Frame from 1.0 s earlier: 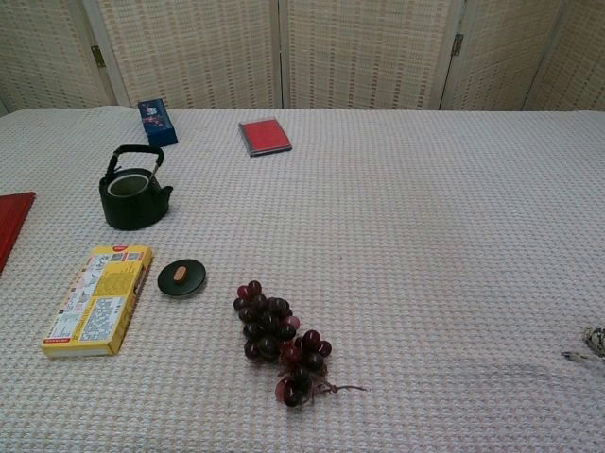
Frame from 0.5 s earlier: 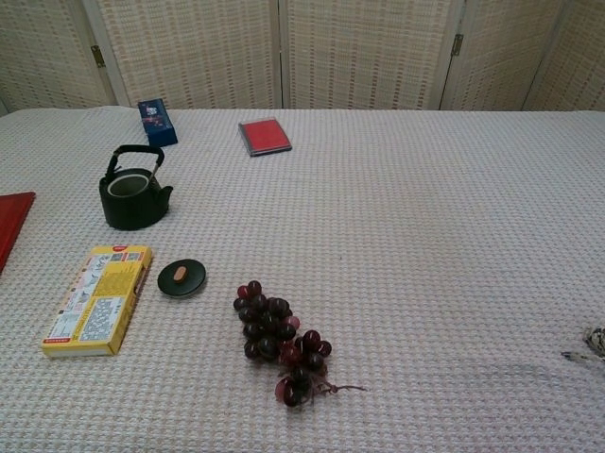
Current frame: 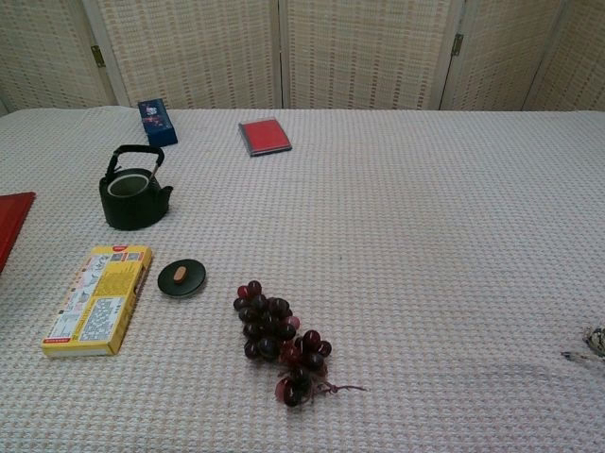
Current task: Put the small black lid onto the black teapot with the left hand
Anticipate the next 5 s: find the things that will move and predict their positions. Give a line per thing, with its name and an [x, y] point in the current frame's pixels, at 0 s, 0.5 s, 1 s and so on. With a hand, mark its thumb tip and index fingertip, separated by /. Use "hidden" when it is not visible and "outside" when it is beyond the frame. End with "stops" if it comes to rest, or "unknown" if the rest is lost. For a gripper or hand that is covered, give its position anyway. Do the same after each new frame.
small black lid with wooden knob: [181, 278] [181, 278] [181, 278] [181, 278] [180, 278] [179, 273] [173, 240] [155, 184] [124, 172] [115, 174] [125, 177]
left robot hand: outside [114, 253]/[173, 205] [139, 272]/[197, 227] [160, 291]/[213, 250] [163, 296]/[207, 261] [161, 291]/[202, 260] [155, 258]/[194, 227] [137, 199]/[173, 169] [109, 186]/[143, 159] [102, 186]/[132, 162] [111, 184]/[141, 159]

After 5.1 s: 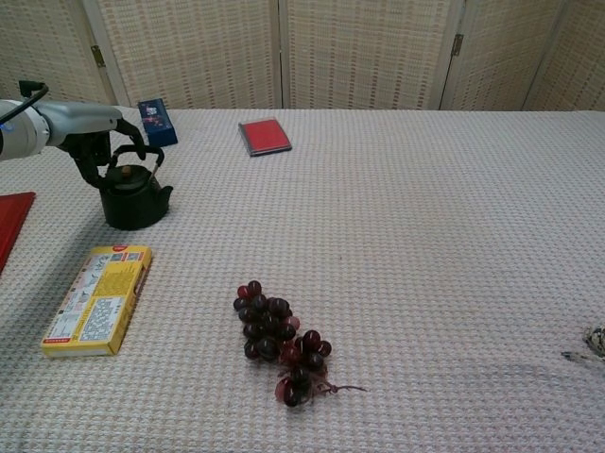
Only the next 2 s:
left robot hand: [112, 184]/[143, 159] [112, 189]/[148, 155] [102, 202]/[138, 172] [102, 190]/[137, 158] [44, 146]/[70, 110]

